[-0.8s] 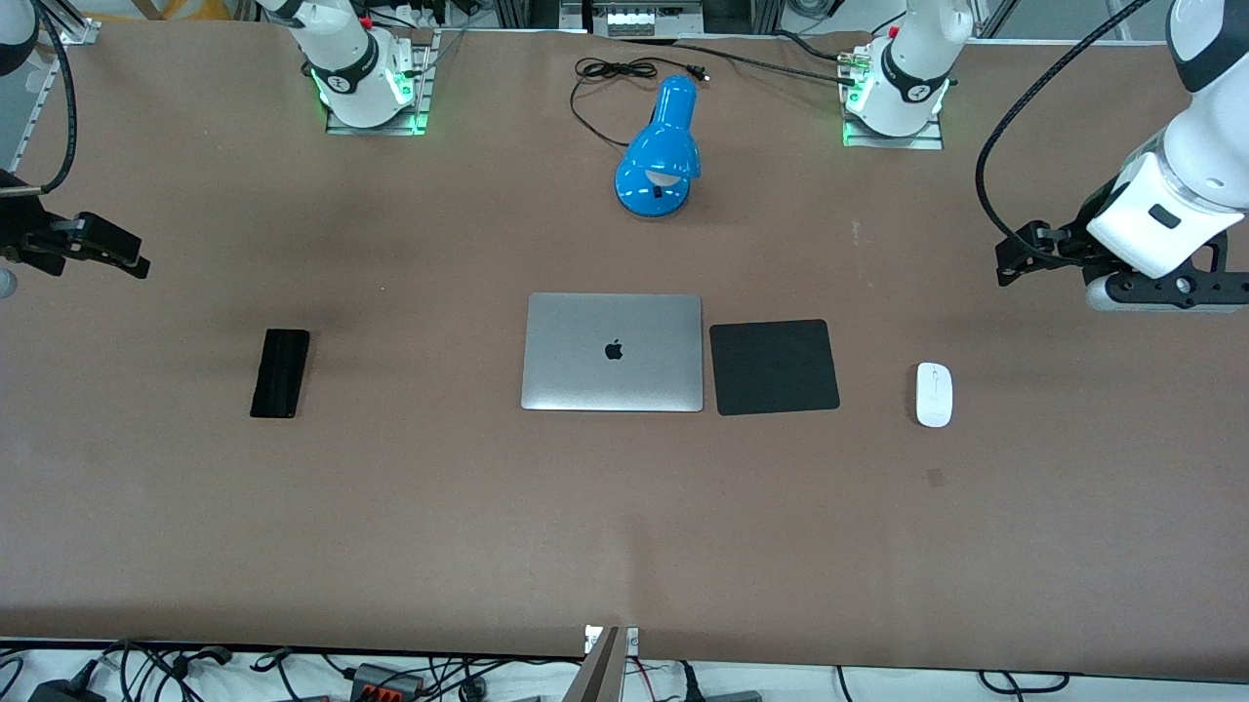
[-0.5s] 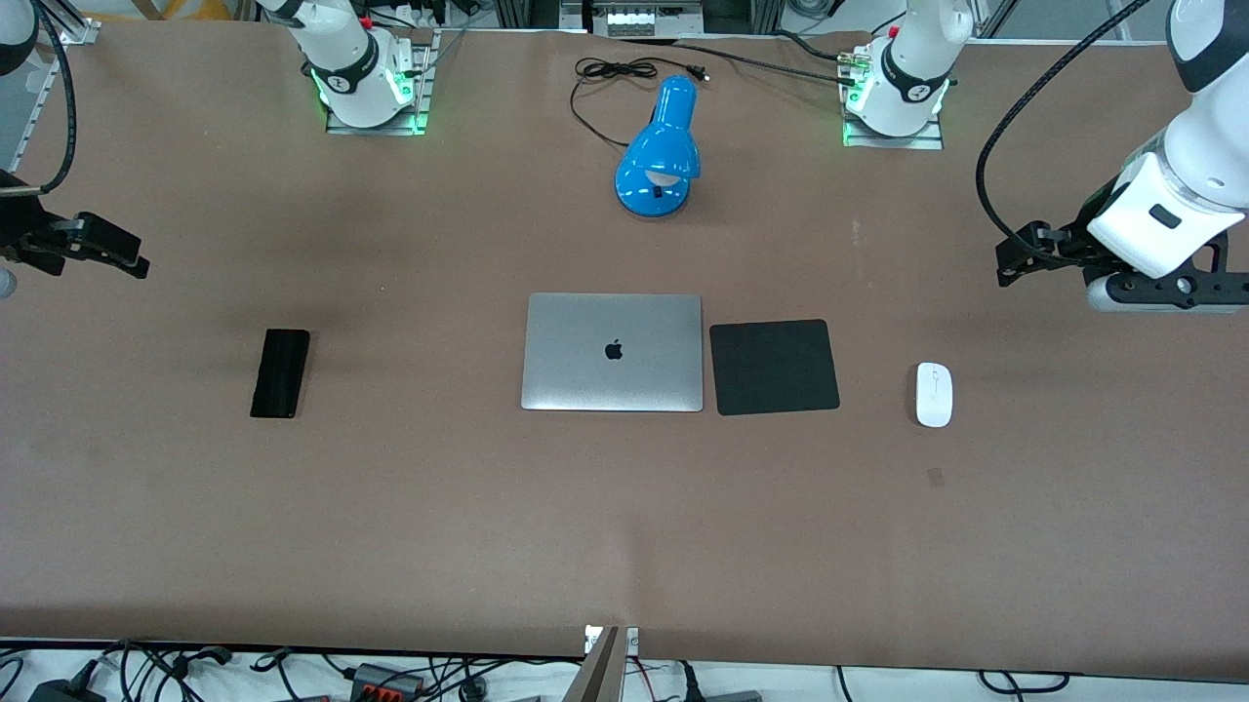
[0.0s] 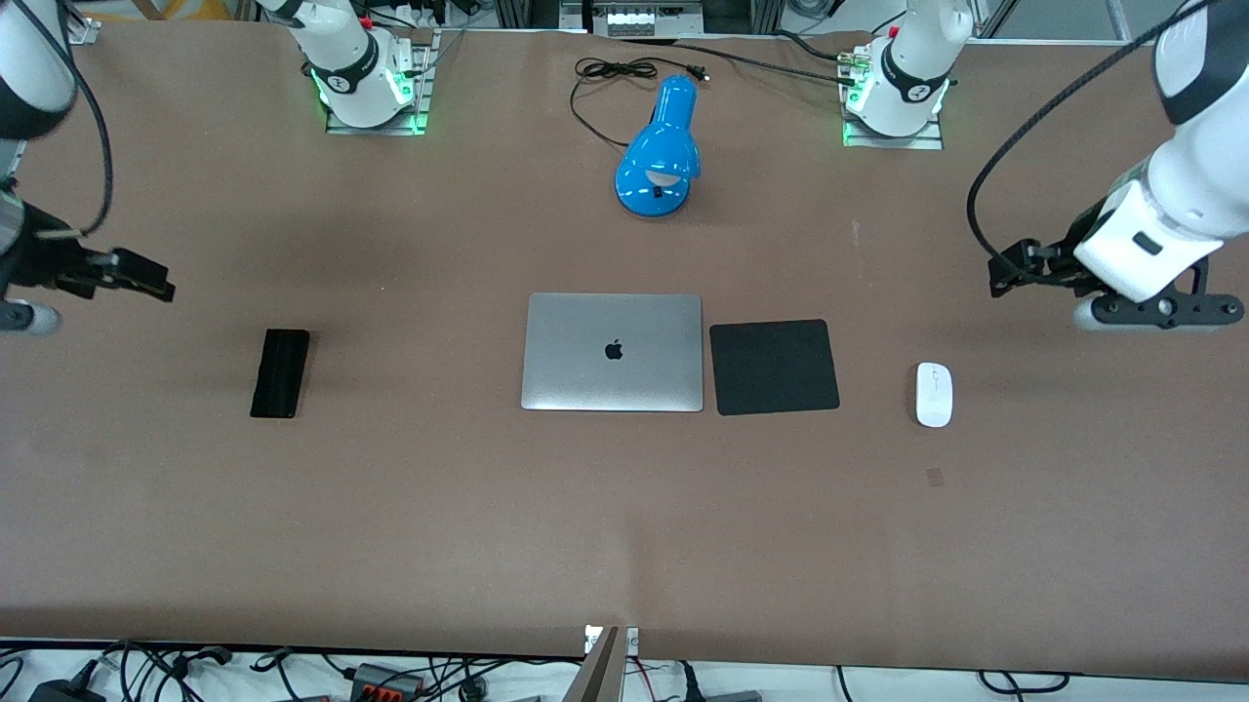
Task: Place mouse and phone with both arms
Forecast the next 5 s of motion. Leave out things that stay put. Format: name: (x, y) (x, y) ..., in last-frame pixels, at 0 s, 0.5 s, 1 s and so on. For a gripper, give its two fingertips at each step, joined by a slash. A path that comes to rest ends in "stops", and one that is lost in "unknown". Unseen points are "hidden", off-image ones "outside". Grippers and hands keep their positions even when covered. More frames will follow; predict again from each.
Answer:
black phone: (279, 372) (279, 372) (279, 372) (279, 372) (279, 372) (279, 372) (316, 381) (365, 382) (422, 375) (471, 368) (477, 367)
robot's left gripper: (996, 290)/(1071, 290) (949, 366)/(1013, 367) (916, 406)/(973, 408) (904, 403)/(955, 409) (911, 399)/(962, 407) (910, 397)/(959, 405) (916, 400)/(949, 405) (865, 401)/(899, 404) (764, 366)/(797, 370) (753, 365)/(786, 367) (759, 377)/(810, 378)
robot's right gripper: (94, 291)/(166, 294) (168, 352)/(228, 355) (234, 374)/(285, 377) (249, 371)/(298, 374) (251, 370)/(299, 373) (258, 370)/(298, 373) (271, 377)/(311, 377) (385, 378)/(427, 377) (435, 366)/(475, 365) (451, 368)/(491, 366) (456, 366)/(499, 365)

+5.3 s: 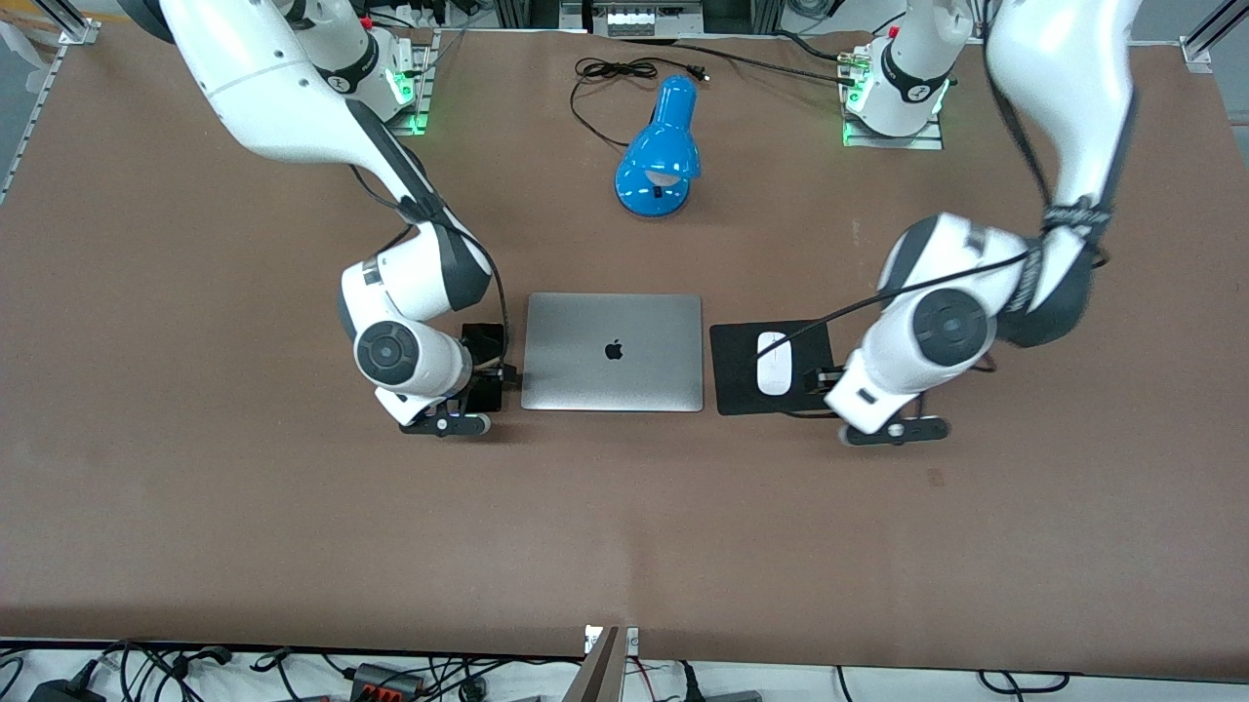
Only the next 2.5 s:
robot's left gripper: (821, 386)/(880, 381) (934, 324)/(1009, 315) (970, 289)/(1045, 282) (993, 275)/(1069, 267) stops
robot's right gripper: (448, 376)/(499, 377) (343, 371)/(405, 377) (165, 362)/(237, 365) (26, 325)/(110, 327) (57, 290)/(136, 292) (70, 266)/(148, 267)

